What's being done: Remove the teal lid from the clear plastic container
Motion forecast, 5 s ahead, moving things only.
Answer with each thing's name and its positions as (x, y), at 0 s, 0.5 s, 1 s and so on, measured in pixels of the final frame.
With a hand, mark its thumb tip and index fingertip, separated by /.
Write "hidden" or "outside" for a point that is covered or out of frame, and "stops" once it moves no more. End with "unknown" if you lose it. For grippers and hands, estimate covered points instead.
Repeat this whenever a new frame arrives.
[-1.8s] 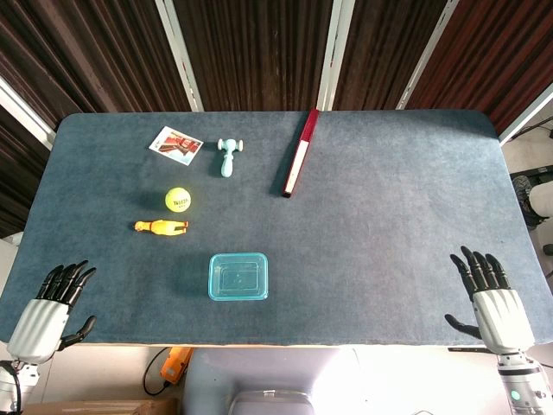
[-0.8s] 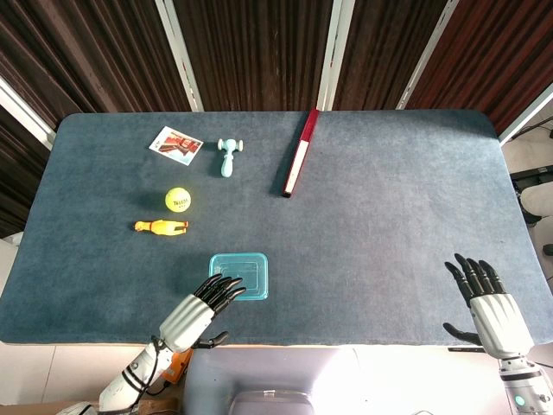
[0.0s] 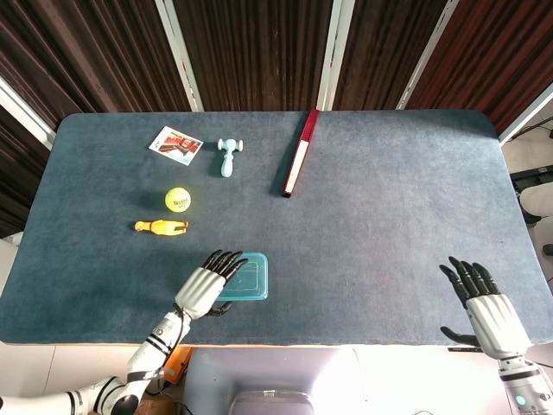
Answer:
teal lid: (239, 277) (239, 275) (239, 274) (239, 273) (251, 285) (269, 300) (277, 305) stops
clear plastic container: (239, 278) (239, 276) (239, 274) (239, 274) (251, 286) (269, 301) (277, 306) stops
left robot hand: (231, 303)/(247, 259) (232, 302)/(249, 256) (233, 299)/(249, 253) (233, 298)/(246, 250) (244, 311)/(259, 263) (259, 326)/(278, 277) (265, 331)/(284, 281) stops
right robot hand: (442, 328)/(440, 265) (441, 328)/(439, 266) (439, 329)/(438, 267) (436, 330)/(432, 269) (400, 330)/(386, 276) (338, 327)/(321, 294) (309, 329)/(300, 311) (302, 335)/(293, 317) (299, 333)/(292, 316) (299, 331)/(293, 314) (299, 329)/(294, 313)

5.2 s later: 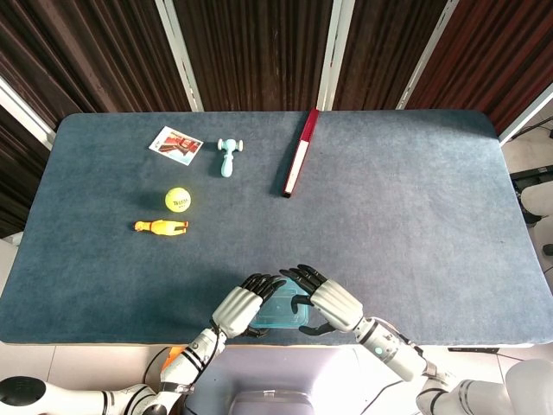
teal lid: (279, 303) (279, 301) (279, 301) (281, 304) (280, 305) (285, 305) (288, 304) (292, 293) (295, 277) (330, 254) (353, 256)
clear plastic container: (279, 303) (279, 302) (278, 303) (280, 308) (279, 310) (282, 313) (287, 316) (289, 310) (289, 307) (286, 313) (286, 313)
left robot hand: (267, 330)/(286, 281) (266, 330)/(284, 281) (265, 330)/(283, 281) (268, 335)/(286, 286) (267, 336)/(285, 286) (272, 337)/(287, 287) (277, 337)/(292, 289) (275, 328)/(291, 281) (266, 314)/(281, 269) (231, 291)/(242, 245) (197, 289)/(207, 245)
right robot hand: (299, 328)/(295, 312) (299, 324)/(295, 308) (300, 319)/(294, 303) (303, 317)/(294, 302) (303, 318)/(294, 304) (305, 315)/(298, 303) (306, 310)/(301, 301) (307, 300)/(304, 292) (317, 290)/(312, 279) (351, 270)/(345, 257) (364, 271)/(346, 245)

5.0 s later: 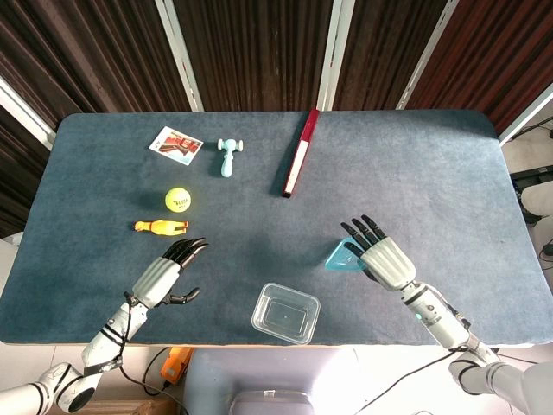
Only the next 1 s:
teal lid: (353, 255) (351, 271) (350, 274)
left robot hand: (199, 289)/(208, 245) (170, 299)/(182, 255) (114, 317)/(121, 271)
right robot hand: (362, 269)/(345, 245) (387, 301)/(360, 257) (452, 312)/(449, 255)

